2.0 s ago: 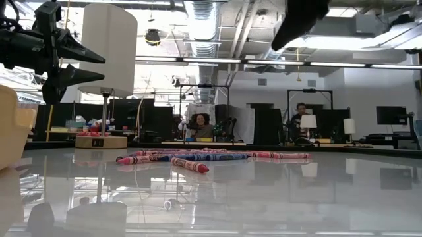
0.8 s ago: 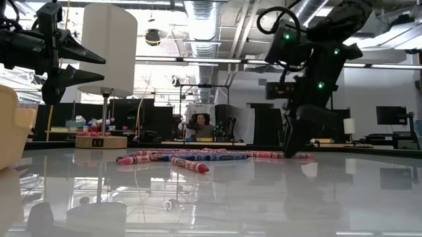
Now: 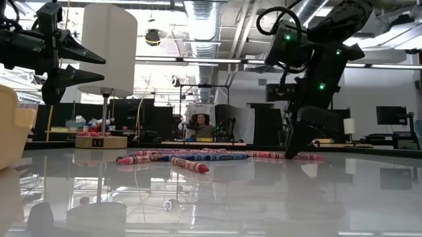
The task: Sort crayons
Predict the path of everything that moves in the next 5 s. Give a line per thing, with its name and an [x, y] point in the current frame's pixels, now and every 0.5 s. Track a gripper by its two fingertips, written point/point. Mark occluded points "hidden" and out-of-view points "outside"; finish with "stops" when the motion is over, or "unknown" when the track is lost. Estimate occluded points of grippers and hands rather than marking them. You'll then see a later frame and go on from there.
pink crayon: [301, 157] [261, 110] [222, 64] [198, 36] hidden hidden hidden hidden hidden hidden [38, 96]
robot's right gripper: [294, 163]/[293, 162] [279, 149]/[279, 149] [220, 81]/[220, 81] [169, 6]/[169, 6] outside outside outside outside outside outside outside

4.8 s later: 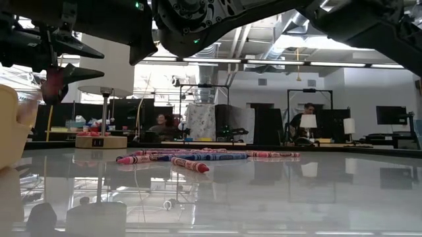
robot's left gripper: [105, 76]/[106, 62] [105, 76]/[105, 62] [105, 74]/[104, 60] [100, 85]/[100, 72] [106, 72]/[108, 60] [42, 47]/[42, 42] outside outside outside outside outside
robot's right gripper: outside outside [141, 79]/[138, 83] [156, 127]/[153, 127] [187, 106]/[181, 109] [236, 34]/[227, 39] [252, 7]/[243, 12] stops

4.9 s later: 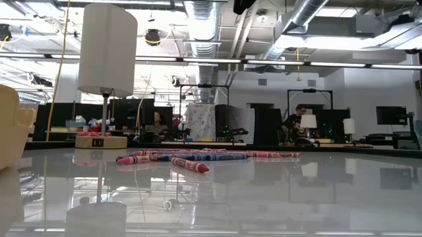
red crayon: [190, 165] [190, 165] [190, 165] [190, 165] [190, 165] [190, 165] [190, 165] [190, 165] [191, 165] [175, 140] [156, 109]
yellow bowl: [8, 127] [8, 127] [8, 127] [12, 128] [18, 129] [25, 130] stops
robot's right gripper: [250, 7]/[242, 12] [255, 2]/[246, 8] outside/[248, 6] outside/[248, 6] outside/[248, 6] [217, 8]/[214, 15] [204, 107]/[209, 109] [176, 123]/[190, 128] [176, 170]/[192, 167] [197, 173]/[198, 173] [137, 102]/[137, 102]

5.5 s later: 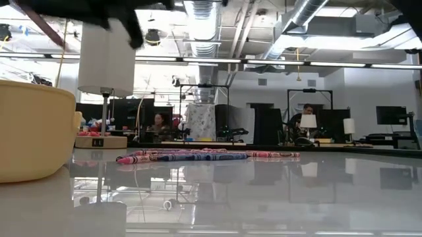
robot's left gripper: outside outside outside outside outside [67, 7]/outside [66, 24]/outside [61, 39]/[54, 9] [60, 15]/outside outside [80, 9]/outside
robot's right gripper: outside outside outside outside [177, 34]/[176, 37] [233, 75]/[233, 76] [239, 106]/[243, 107] [251, 113]/[256, 114] [251, 113]/[256, 114] [257, 118]/[262, 118] [253, 120]/[259, 121]

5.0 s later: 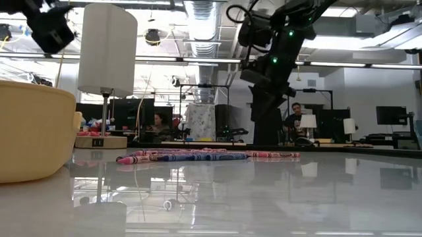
red crayon: [260, 153] [260, 153] [260, 153] [260, 153] [262, 152] [258, 142] [241, 114] hidden hidden hidden hidden
robot's left gripper: [80, 9]/outside [90, 22]/outside [96, 49]/[80, 18] [94, 53]/[80, 25] [98, 65]/[88, 42] [101, 75]/[98, 56] [95, 92]/[92, 76] [94, 93]/[92, 77] stops
robot's right gripper: [253, 120]/[259, 121] [254, 142]/[261, 141] [253, 142]/[259, 141] [253, 152]/[259, 150] [257, 152]/[258, 152] [253, 142]/[253, 142] [221, 99]/[222, 99] [172, 24]/[172, 24] outside outside outside

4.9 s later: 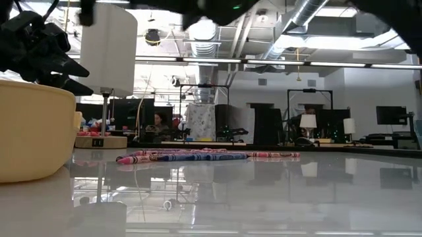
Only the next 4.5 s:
robot's right gripper: outside outside outside outside outside outside/[29, 8] [155, 97]/[152, 100] [154, 150]/[151, 148] [151, 164]/[148, 161] [151, 163]/[151, 161]

